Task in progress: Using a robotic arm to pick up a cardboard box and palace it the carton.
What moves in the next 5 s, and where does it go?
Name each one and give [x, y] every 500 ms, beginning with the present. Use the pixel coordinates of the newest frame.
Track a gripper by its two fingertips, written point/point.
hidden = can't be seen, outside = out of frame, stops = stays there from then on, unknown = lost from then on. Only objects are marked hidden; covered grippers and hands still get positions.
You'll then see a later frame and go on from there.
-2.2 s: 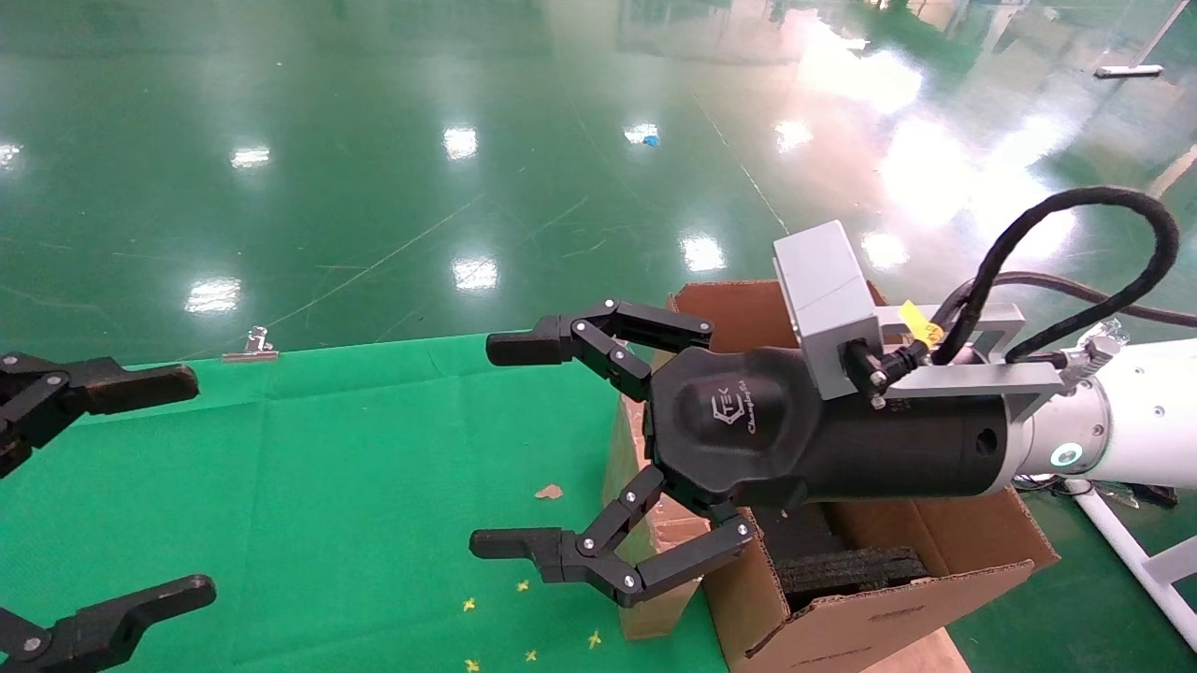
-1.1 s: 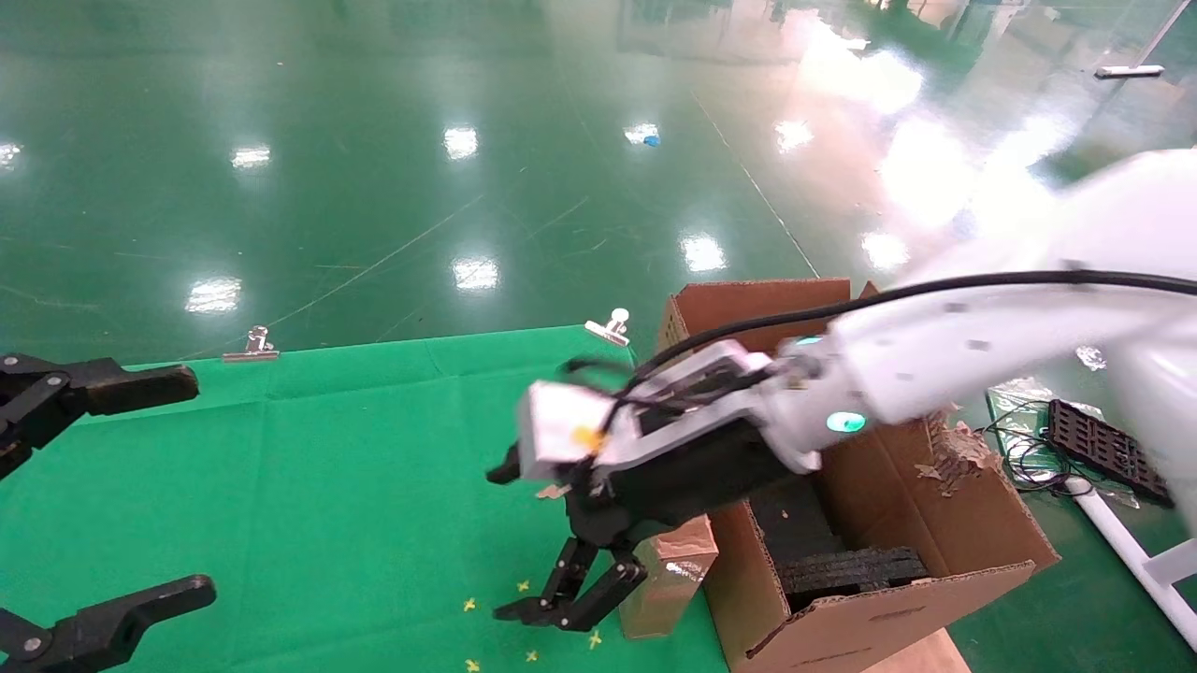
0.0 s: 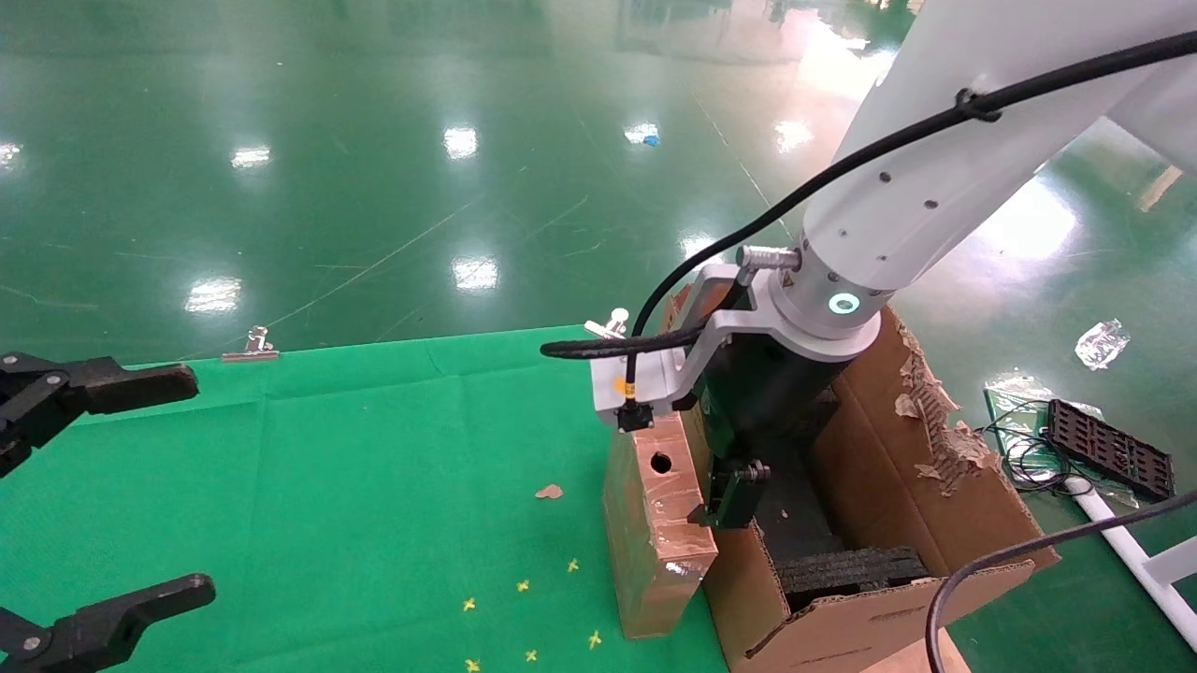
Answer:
small brown cardboard box: [655, 512] [655, 512] [655, 512] [655, 512] [656, 512] [656, 506] [665, 436] [741, 197] [909, 294] [911, 413] [902, 451]
robot's left gripper: outside/[43, 473] outside/[43, 473] outside/[43, 473] outside/[43, 473] outside/[43, 473] [59, 671]/[52, 478] [88, 625]/[81, 501] [103, 578]/[100, 533] [104, 561]/[103, 547] [103, 579]/[99, 532] [86, 629]/[78, 498]
robot's right gripper: [684, 518]/[668, 431] [686, 526]/[676, 440] [654, 500]/[703, 444] [626, 508]/[689, 475] [629, 521]/[689, 487] [647, 533]/[691, 508] [649, 455]/[667, 444] [750, 237]/[763, 230] [892, 318]/[906, 314] [919, 424]/[934, 422] [916, 467]/[930, 465]

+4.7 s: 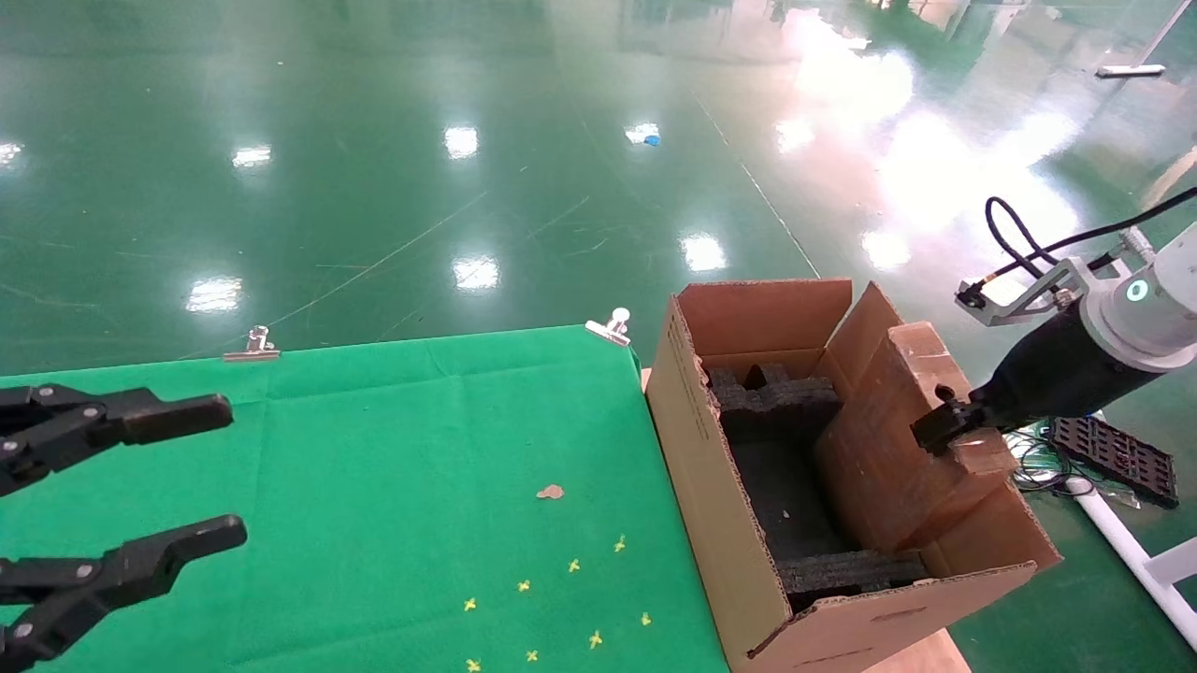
small brown cardboard box: [911, 437] [896, 460] [873, 477] [855, 483] [836, 489] stops
robot's left gripper: [99, 595]/[94, 520] [75, 649]/[67, 488] outside/[46, 474] stops
robot's right gripper: [924, 446]/[938, 444] [906, 479]/[919, 477] [878, 498]/[889, 496] [877, 490]/[891, 487] [869, 475]/[901, 469] [841, 356]/[891, 345] [829, 222]/[885, 200] [717, 256]/[762, 225] [604, 322]/[638, 274] [529, 399]/[553, 319] [499, 510]/[509, 375]

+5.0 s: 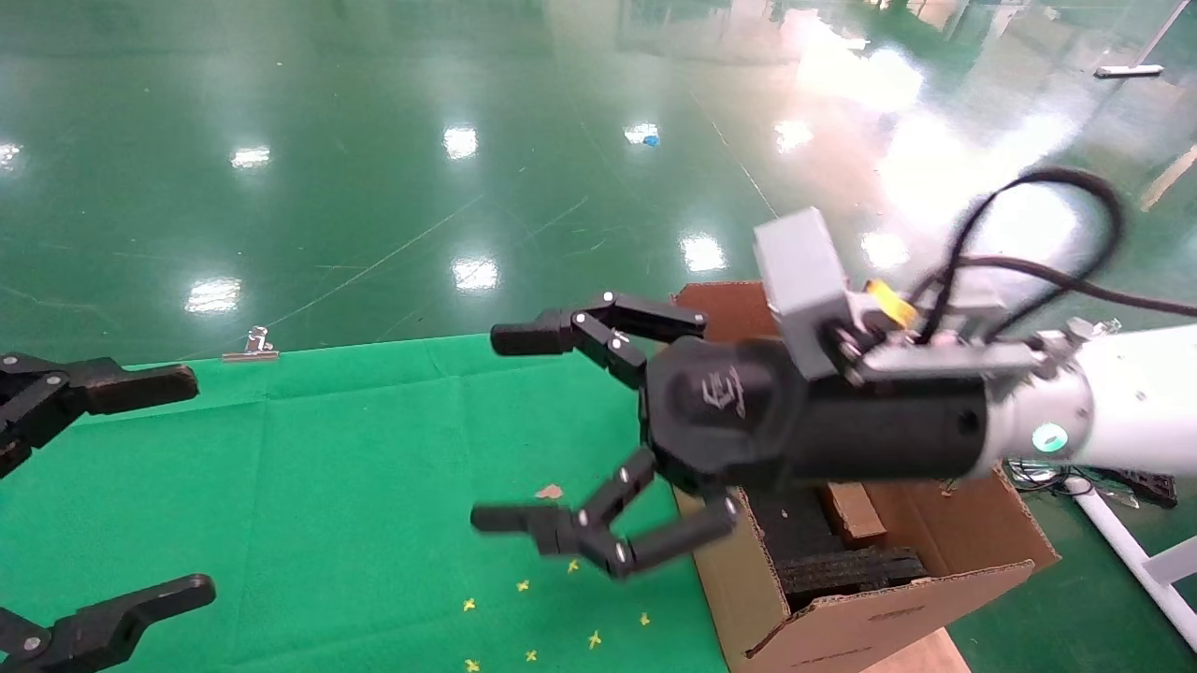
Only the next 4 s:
robot's right gripper: [499, 510]/[509, 375] [499, 566]/[503, 404] [499, 552]/[504, 397] stops

